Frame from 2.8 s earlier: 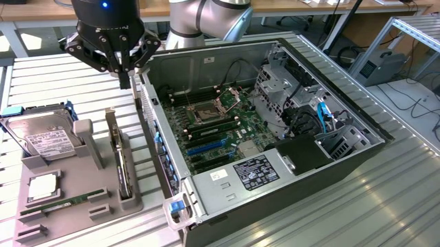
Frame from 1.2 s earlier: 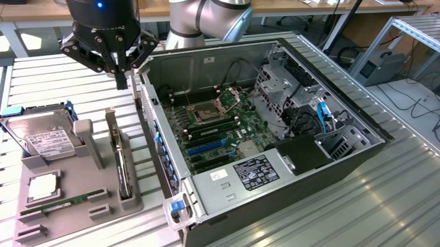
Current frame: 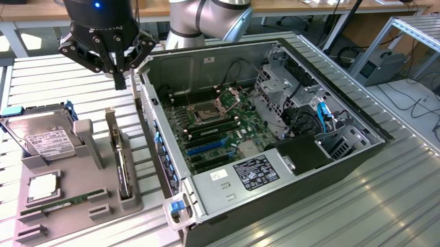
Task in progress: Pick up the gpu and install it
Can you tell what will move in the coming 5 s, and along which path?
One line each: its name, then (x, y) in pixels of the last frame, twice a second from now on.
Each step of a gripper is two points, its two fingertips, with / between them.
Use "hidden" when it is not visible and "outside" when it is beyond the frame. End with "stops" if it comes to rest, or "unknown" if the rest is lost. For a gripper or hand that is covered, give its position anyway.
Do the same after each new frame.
gripper: (121, 86)/(121, 86) (120, 86)/(120, 86) (120, 87)/(119, 87) (119, 87)/(119, 87) (118, 87)/(118, 87) (118, 87)/(117, 87) (117, 87)/(117, 87) (116, 87)/(116, 87) (115, 87)/(115, 87) stops

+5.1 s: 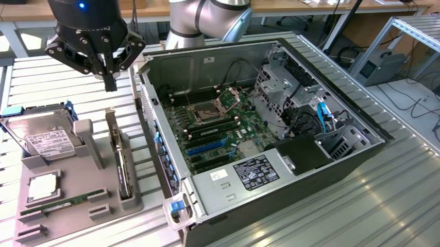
gripper: (112, 88)/(111, 88) (111, 88)/(110, 88) (110, 88)/(109, 88) (109, 88)/(109, 88) (108, 89)/(108, 89) (107, 89)/(107, 89) (106, 89)/(106, 89) (105, 89)/(105, 89) stops

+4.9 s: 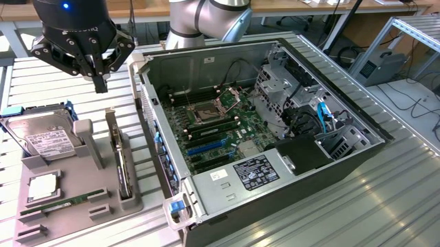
gripper: (102, 89)/(102, 89) (102, 90)/(101, 90) (101, 90)/(100, 90) (100, 90)/(99, 90) (99, 90)/(99, 90) (98, 90)/(98, 90) (97, 90)/(96, 90) (96, 91)/(95, 91) stops

